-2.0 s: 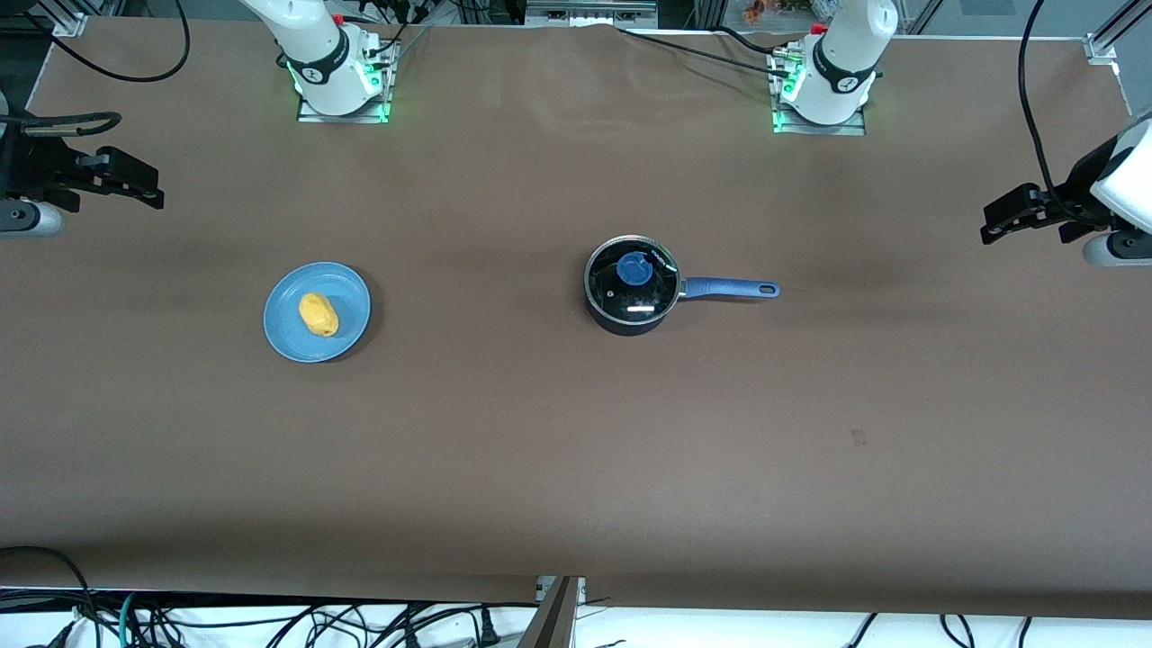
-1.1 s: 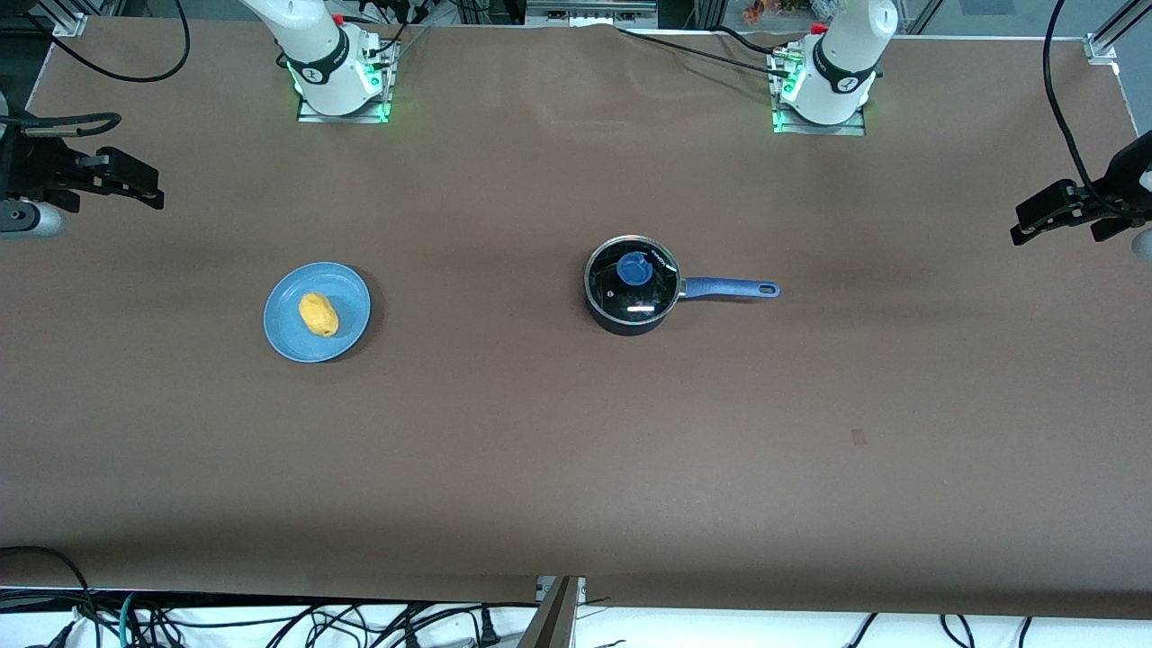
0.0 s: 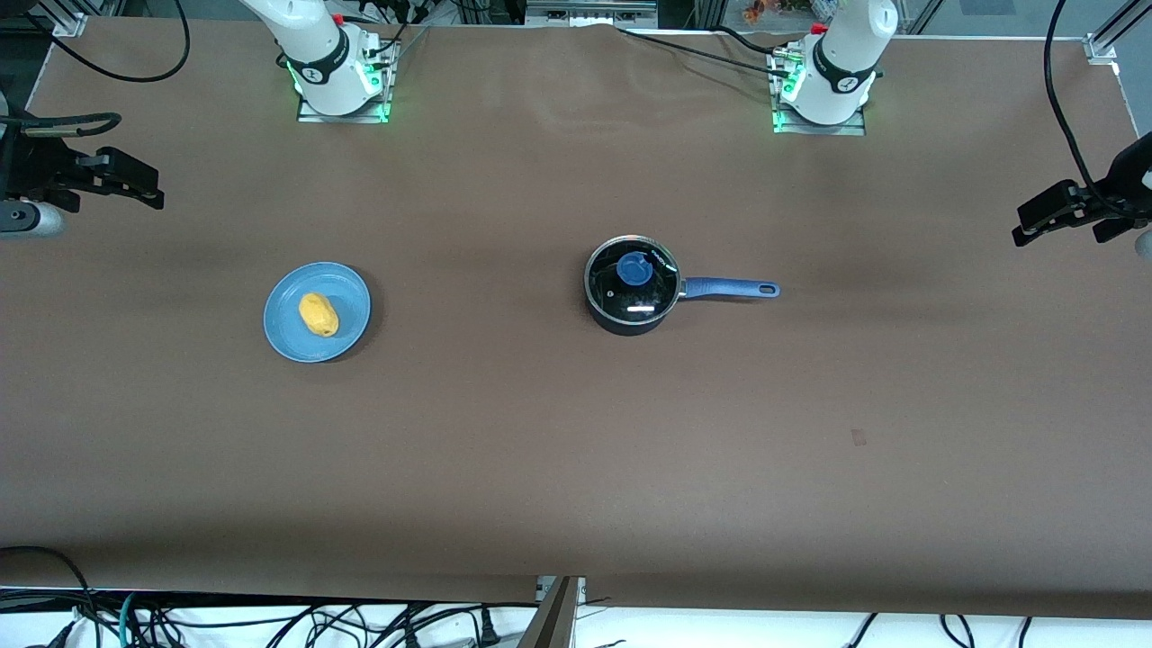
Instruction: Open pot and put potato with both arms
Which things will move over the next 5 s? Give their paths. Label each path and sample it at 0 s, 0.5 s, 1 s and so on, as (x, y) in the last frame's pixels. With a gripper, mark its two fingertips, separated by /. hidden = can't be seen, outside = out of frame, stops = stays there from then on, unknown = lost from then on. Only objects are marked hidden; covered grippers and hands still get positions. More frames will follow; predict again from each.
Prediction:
robot's left gripper: (1018, 239)/(1093, 234) (1016, 241)/(1091, 237) (989, 252)/(1060, 250) (881, 258)/(943, 256) (737, 280)/(793, 268) (635, 288)/(683, 272) (613, 271)/(657, 255) (614, 273)/(654, 257) stops
robot's right gripper: (82, 205)/(159, 202) (86, 209)/(162, 206) (121, 241)/(190, 238) (187, 304)/(246, 301) (260, 310)/(310, 305) (279, 313)/(326, 308) (288, 319)/(334, 311) (292, 325)/(334, 315) (302, 325)/(327, 318) (301, 328)/(326, 321) (298, 344)/(325, 336)

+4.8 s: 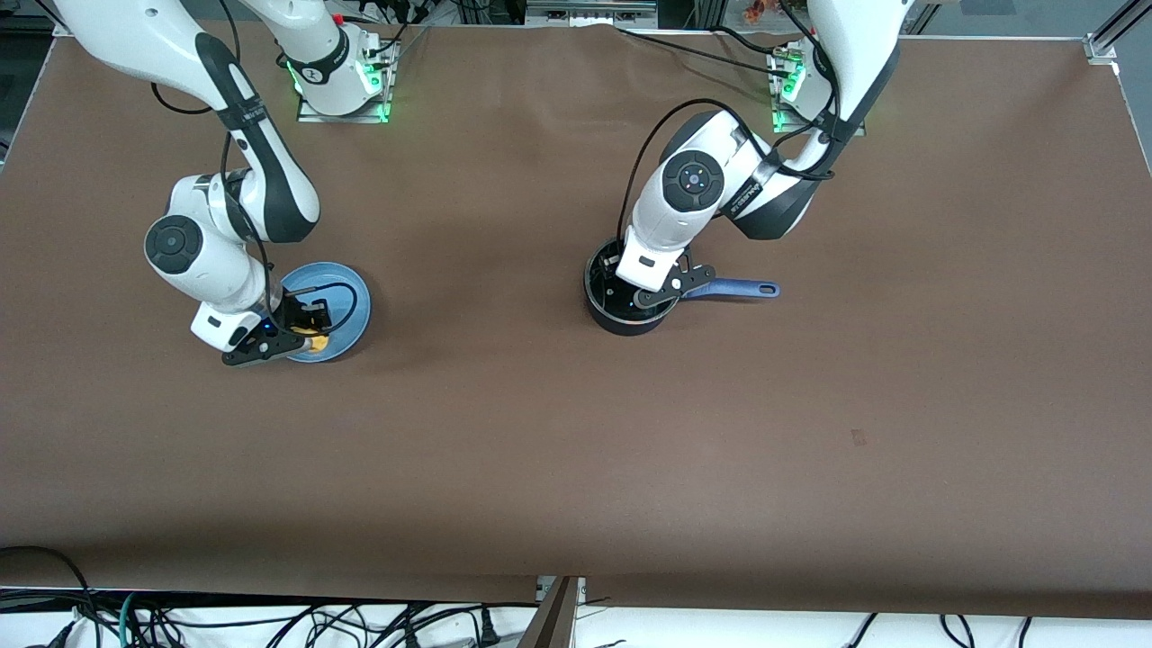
yellow potato: (313, 328) (358, 332) (444, 332) (552, 321) (605, 311) (613, 307) (615, 301) (609, 294) stops
glass lid with blue knob: (632, 279) (694, 295) (797, 311) (865, 336) (865, 364) (854, 383) (848, 394) stops
robot's left gripper: (615, 273)/(646, 261) (641, 278)/(675, 267) (785, 294)/(823, 294) (885, 314)/(922, 319) (848, 362)/(882, 368) (841, 382)/(875, 387) (850, 391)/(898, 397) (918, 340)/(981, 347) (961, 266)/(1035, 271) (989, 239)/(1061, 243) (987, 233)/(1057, 238)
robot's right gripper: (296, 339)/(323, 332) (313, 349)/(341, 342) (426, 336)/(455, 336) (549, 322)/(577, 326) (599, 302)/(626, 306) (610, 301)/(636, 305) (606, 297)/(642, 302) (556, 316)/(608, 321) (387, 337)/(448, 334) (206, 312)/(275, 308) (98, 245)/(171, 251)

